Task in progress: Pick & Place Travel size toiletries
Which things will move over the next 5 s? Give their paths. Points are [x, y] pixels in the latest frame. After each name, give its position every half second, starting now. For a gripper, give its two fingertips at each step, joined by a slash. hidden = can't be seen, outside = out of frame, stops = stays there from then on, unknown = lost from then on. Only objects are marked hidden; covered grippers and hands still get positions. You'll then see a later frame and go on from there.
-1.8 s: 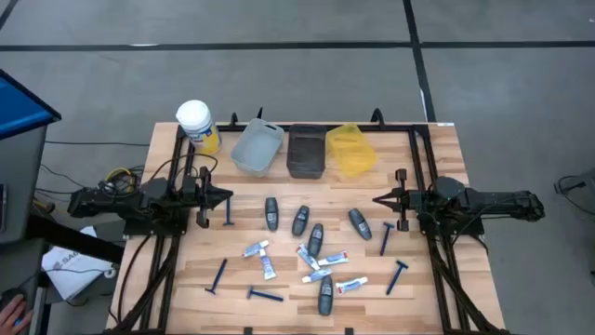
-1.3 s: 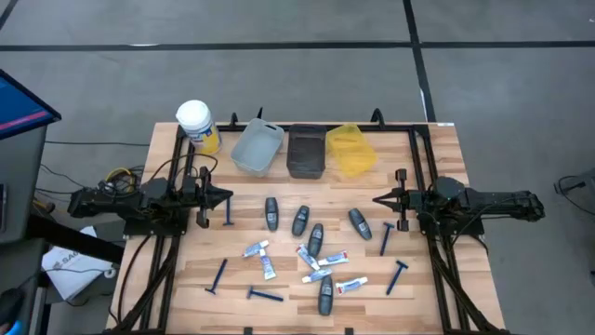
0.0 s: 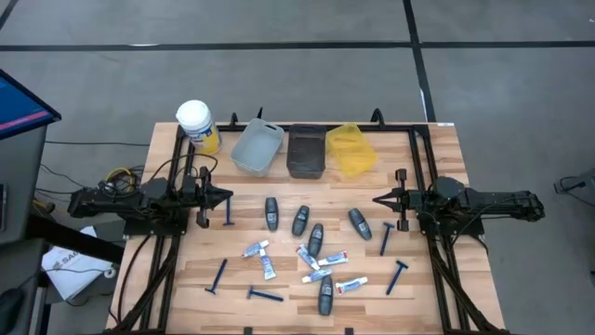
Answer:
dark gray roll-on deodorant: [360, 223] [360, 223] [360, 223] [360, 223] [360, 223] [360, 223] [360, 223] [360, 224] [359, 219] [357, 209] [349, 169]
robot's right gripper: [372, 200]/[372, 200] [376, 183]/[376, 183] [417, 162]/[417, 162] [396, 143]/[396, 143] [372, 178]/[376, 174] [355, 217]/[371, 200] [349, 224]/[362, 210] [351, 231]/[363, 217] [352, 228]/[359, 219] [348, 214]/[355, 206] [338, 167]/[346, 161]

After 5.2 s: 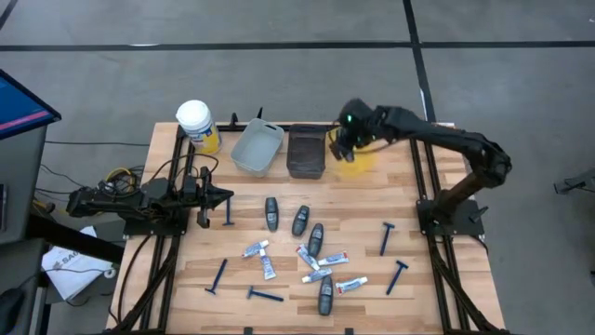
robot's right gripper: [336, 147]/[346, 140] [339, 140]/[348, 134] [336, 149]/[345, 143] [334, 147]/[343, 141] [332, 144]/[343, 137] [331, 142]/[342, 131] [330, 188]/[341, 174] [350, 254]/[365, 240] [344, 280]/[358, 266] [316, 295]/[331, 284] [316, 292]/[334, 285]

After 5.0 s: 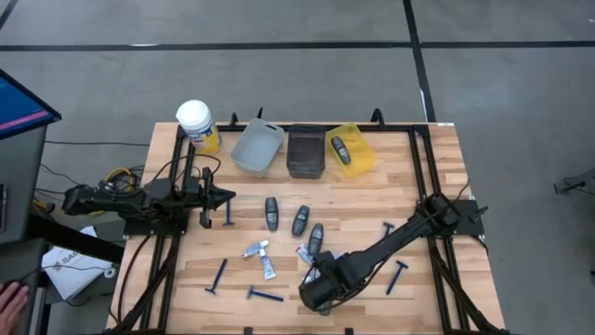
dark gray roll-on deodorant: [325, 295] [325, 295] [325, 298] [326, 298] [326, 296] [320, 259] [312, 205] [328, 157] [345, 126] [353, 136] [352, 139]
robot's right gripper: [316, 292]/[334, 285] [314, 292]/[331, 287] [316, 296]/[333, 291] [320, 297]/[331, 293] [317, 296]/[328, 291] [315, 257]/[326, 250] [303, 200]/[313, 194] [318, 144]/[328, 139] [339, 120]/[348, 115] [347, 136]/[356, 130] [345, 141]/[353, 135]

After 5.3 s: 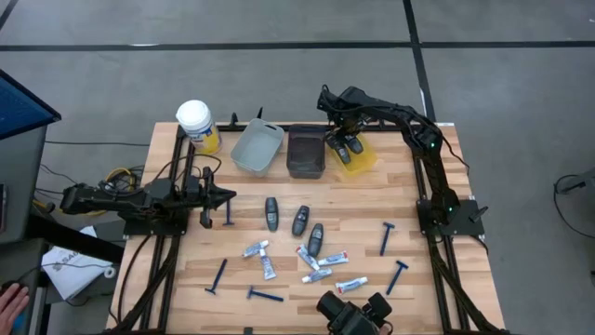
robot's left gripper: [236, 193]/[236, 194] [236, 193]/[236, 193] [236, 193]/[236, 193] [236, 192]/[236, 193] [237, 193]/[237, 194] [240, 195]/[240, 196] [241, 196]/[241, 197] [240, 195]/[240, 195] [229, 187]/[229, 188] stops
robot's right gripper: [344, 142]/[353, 136] [342, 141]/[351, 134] [340, 134]/[351, 127] [324, 154]/[337, 148] [309, 215]/[323, 210] [306, 237]/[320, 233] [309, 239]/[323, 235] [307, 243]/[321, 239] [308, 242]/[319, 239] [307, 239]/[317, 235] [306, 236]/[317, 232]

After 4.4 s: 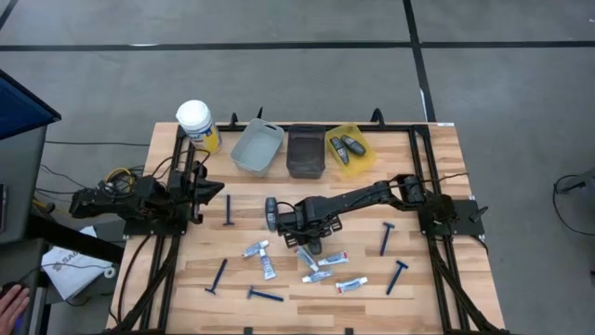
dark gray roll-on deodorant: [313, 238] [312, 236] [312, 233] [314, 230] [319, 216] [337, 162] [350, 142] [348, 150] [348, 152] [348, 154] [351, 156]
robot's left gripper: [224, 184]/[224, 185] [225, 185]/[225, 186] [224, 185]/[224, 186] [228, 188]/[228, 189] [234, 196]/[234, 197] stops
robot's right gripper: [307, 239]/[318, 235] [306, 237]/[317, 233] [308, 234]/[318, 230] [307, 234]/[317, 230] [310, 220]/[320, 215] [333, 160]/[344, 156] [343, 143]/[353, 137] [341, 152]/[349, 147] [341, 155]/[349, 150] [340, 156]/[350, 149] [336, 152]/[347, 145]

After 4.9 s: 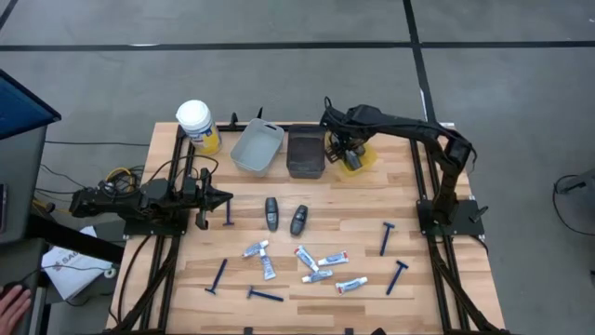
dark gray roll-on deodorant: [298, 220] hidden hidden hidden [297, 212] [298, 213] [301, 213] [303, 212] [303, 212] [304, 211] [318, 187]
robot's right gripper: [340, 153]/[350, 146] [306, 178]/[319, 174] [288, 221]/[303, 217] [285, 229]/[301, 225] [289, 217]/[305, 215] [287, 208]/[303, 208] [292, 211]/[308, 211] [295, 213]/[311, 212] [297, 217]/[309, 217] [298, 218]/[309, 216] [306, 184]/[318, 181]

